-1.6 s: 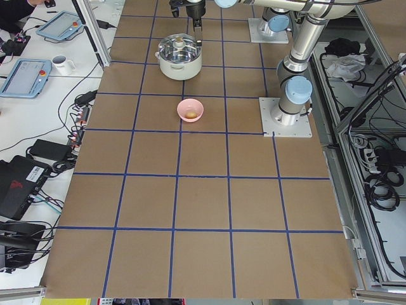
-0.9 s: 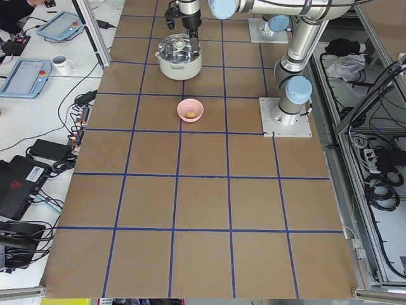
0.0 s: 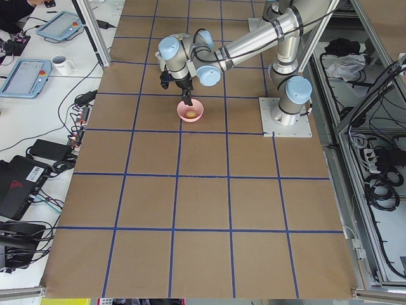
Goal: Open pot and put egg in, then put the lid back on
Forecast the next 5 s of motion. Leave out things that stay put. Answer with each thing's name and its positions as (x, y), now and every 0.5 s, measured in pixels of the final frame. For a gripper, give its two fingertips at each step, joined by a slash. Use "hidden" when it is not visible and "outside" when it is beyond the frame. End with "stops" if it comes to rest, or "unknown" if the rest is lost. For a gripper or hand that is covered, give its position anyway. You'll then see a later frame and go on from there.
brown egg: (191, 115) (191, 115) (191, 115) (191, 115) (191, 115) (192, 114) (192, 113) (190, 105) (186, 90) (182, 74) (178, 56)
robot's left gripper: (191, 106)/(192, 91) (190, 115)/(190, 101) (188, 114)/(189, 101) (187, 116)/(188, 103) (189, 117)/(189, 104) (192, 118)/(191, 106) (193, 118)/(193, 108) (193, 117)/(193, 111) (190, 112)/(190, 106) (183, 85)/(183, 79) (177, 54)/(177, 47)
robot's right gripper: outside (175, 20)/(178, 11) (175, 37)/(179, 27) (177, 44)/(181, 35) (177, 46)/(182, 37) (178, 45)/(181, 40) (176, 43)/(179, 38) (176, 27)/(178, 22) outside outside outside

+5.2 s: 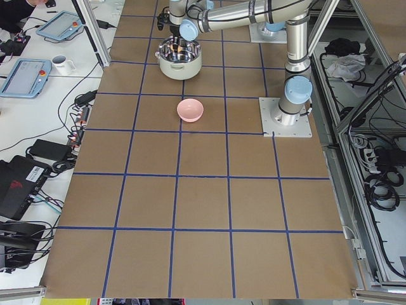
brown egg: (176, 47) (177, 51) (179, 55) stops
glass pot lid: hidden hidden hidden hidden hidden (178, 3) (177, 15) (177, 31) (177, 44) (178, 45) (179, 47)
robot's left gripper: (176, 52)/(177, 46) (179, 58)/(181, 53) (180, 59)/(182, 52) (185, 47)/(188, 35) (201, 43)/(202, 31) (199, 48)/(200, 36) stops
robot's right gripper: outside outside outside outside outside outside (175, 18)/(177, 14) (175, 36)/(178, 31) (175, 40)/(178, 36) (177, 43)/(180, 38) (177, 43)/(181, 38)

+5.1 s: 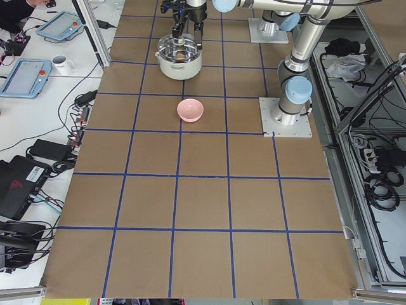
robot's right gripper: (177, 43)/(181, 38) (176, 43)/(182, 35) (175, 26)/(179, 18) outside outside outside stops

